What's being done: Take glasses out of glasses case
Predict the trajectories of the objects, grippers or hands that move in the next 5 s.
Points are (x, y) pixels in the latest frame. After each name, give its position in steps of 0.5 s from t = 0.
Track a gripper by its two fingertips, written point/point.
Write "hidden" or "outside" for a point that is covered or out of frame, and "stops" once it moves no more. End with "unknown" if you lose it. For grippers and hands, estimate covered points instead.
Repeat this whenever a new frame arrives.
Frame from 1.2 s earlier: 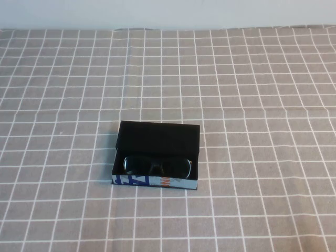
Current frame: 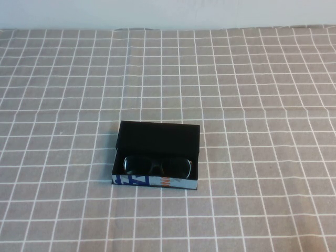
black sunglasses: (157, 166) (157, 166) (157, 166) (158, 169) (158, 171) (159, 173) (159, 173) (159, 172) (171, 146) (192, 139) (225, 162)
black glasses case with printed side: (156, 155) (156, 155) (156, 155) (157, 157) (157, 159) (158, 162) (158, 162) (158, 161) (160, 156) (161, 152) (161, 151)
robot's right gripper: outside outside outside (305, 171)/(305, 171) (185, 157)/(186, 155) (160, 170)/(161, 156) (157, 172)/(159, 158) (159, 175)/(161, 162) (159, 165)/(160, 162) (203, 128)/(207, 127) (245, 166)/(248, 167)

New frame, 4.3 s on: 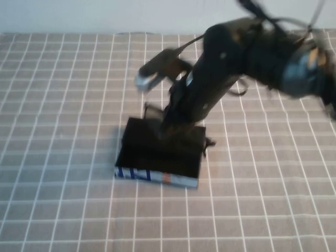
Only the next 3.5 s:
black sunglasses: (178, 130) (212, 153) (245, 176) stops
robot's right gripper: (172, 133)/(174, 131) (243, 157)/(247, 157) (240, 169)/(253, 171) (266, 161)/(269, 161) (309, 186)/(309, 186) outside outside outside

